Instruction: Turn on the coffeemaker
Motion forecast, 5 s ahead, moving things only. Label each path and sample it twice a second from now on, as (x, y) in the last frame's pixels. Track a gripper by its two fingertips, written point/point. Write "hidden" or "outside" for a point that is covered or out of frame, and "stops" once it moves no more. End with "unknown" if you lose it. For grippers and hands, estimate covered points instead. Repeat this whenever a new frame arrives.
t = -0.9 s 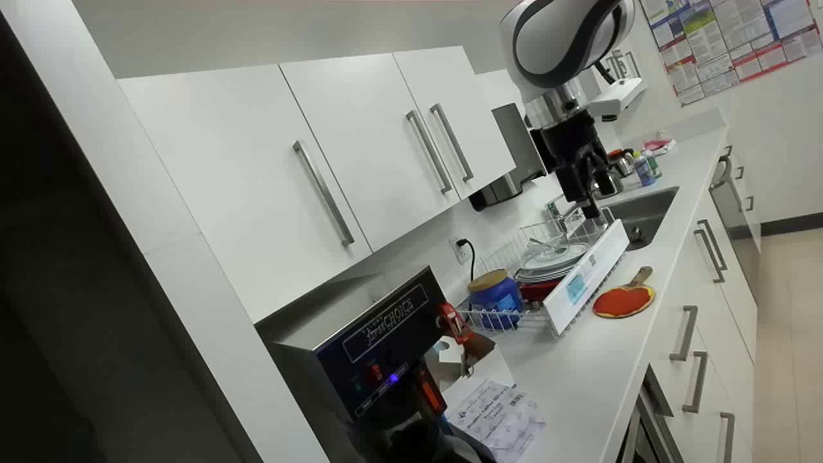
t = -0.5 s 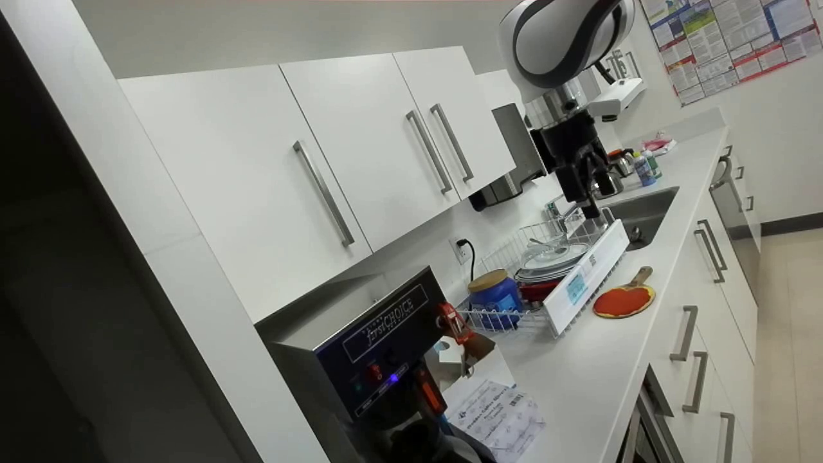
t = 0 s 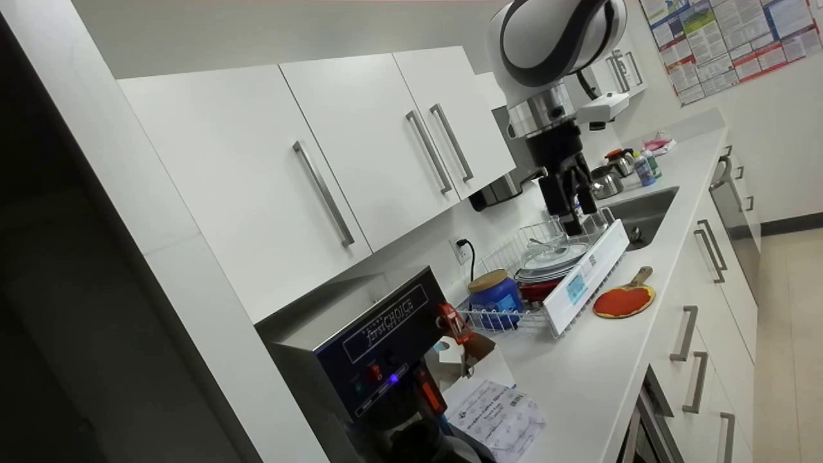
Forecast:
gripper: (589, 214)/(577, 233) (567, 261)/(543, 283) (545, 295)/(519, 323) (530, 303)/(507, 326) (507, 338)/(498, 346) (460, 362)/(459, 363) (422, 364)/(421, 364) (415, 366)/(415, 366) (397, 364)/(397, 365) stops

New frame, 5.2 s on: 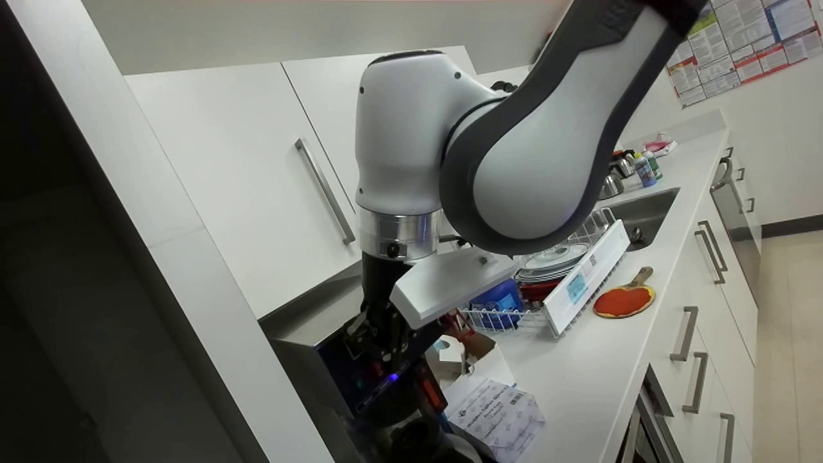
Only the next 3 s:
gripper: (392, 368)/(392, 369) (388, 373)/(388, 373) (387, 373)/(387, 373) (386, 372)/(385, 372) (381, 369)/(381, 370) (368, 414)/(367, 414) (414, 385)/(413, 385)

